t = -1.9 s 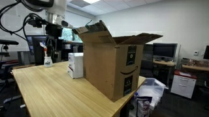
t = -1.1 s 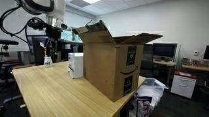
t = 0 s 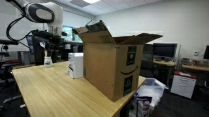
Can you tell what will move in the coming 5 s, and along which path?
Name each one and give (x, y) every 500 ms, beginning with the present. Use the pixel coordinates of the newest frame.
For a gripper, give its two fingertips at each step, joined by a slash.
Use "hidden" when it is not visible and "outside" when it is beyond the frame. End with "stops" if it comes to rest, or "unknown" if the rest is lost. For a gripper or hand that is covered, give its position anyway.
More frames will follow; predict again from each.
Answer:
gripper: (57, 60)/(49, 57) (52, 61)/(43, 58) (52, 59)/(44, 56) (52, 58)/(45, 56) (55, 59)/(48, 56) (56, 54)/(49, 51) (56, 48)/(48, 46) (54, 48)/(46, 45) (54, 48)/(46, 45) (56, 47)/(48, 45) (54, 48)/(47, 46)

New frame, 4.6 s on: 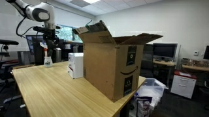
gripper: (56, 48)/(48, 45) (54, 48)/(46, 46) (52, 50)/(44, 47) (51, 51)/(43, 49) (50, 51)/(42, 49) (50, 52)/(42, 49) (50, 52)/(42, 50) (50, 52)/(43, 50) (49, 52)/(45, 51) (47, 52)/(45, 52) (48, 49)/(46, 49)

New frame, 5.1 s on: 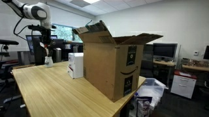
orange-capped marker: (47, 50) (50, 49) (54, 49) (56, 52) (57, 55) (57, 58) (57, 60) (56, 62) (55, 63) stops
gripper: (48, 48)/(46, 48) (50, 46)/(49, 46) (54, 46)/(52, 46) (57, 50)/(55, 50) (59, 53)/(58, 53) (59, 56)/(58, 56) (58, 58)/(56, 58) (57, 60)/(55, 60) (57, 62)/(55, 62) stops

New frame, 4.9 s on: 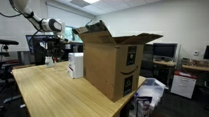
gripper: (57, 62)/(55, 62) (59, 62)/(53, 61) (61, 60)/(53, 59) (62, 51)/(54, 51) (60, 47)/(52, 45) (57, 49)/(50, 48) (54, 51)/(46, 49) (52, 53)/(45, 51) (51, 55)/(44, 53) (53, 55)/(46, 54) (54, 56)/(47, 54)

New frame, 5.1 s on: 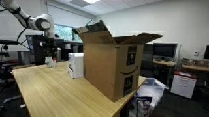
black-capped marker: (49, 56) (49, 56) (49, 56) (49, 56) (49, 56) (49, 56) (49, 56) (48, 55) (49, 53) (51, 50) (53, 46)
gripper: (54, 56)/(47, 54) (54, 56)/(47, 54) (54, 56)/(47, 54) (54, 57)/(46, 56) (52, 55)/(46, 54) (50, 56)/(48, 55) (49, 56)/(48, 56) (49, 54)/(48, 54) (50, 50)/(49, 49) (52, 46)/(50, 46) (54, 43)/(53, 43)

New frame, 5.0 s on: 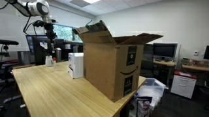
black-capped marker: (53, 46) (52, 46) (51, 45) (54, 44) (58, 45) (60, 46) (58, 46) (57, 48) (55, 49) (53, 49) (52, 50)
gripper: (54, 43)/(53, 43) (56, 41)/(55, 41) (54, 40)/(53, 40) (53, 40)/(53, 40) (60, 41)/(60, 41) (61, 42)/(61, 42) (60, 41)/(59, 41) (59, 43)/(59, 43) (57, 45)/(57, 45) (54, 45)/(53, 45) (54, 45)/(53, 45)

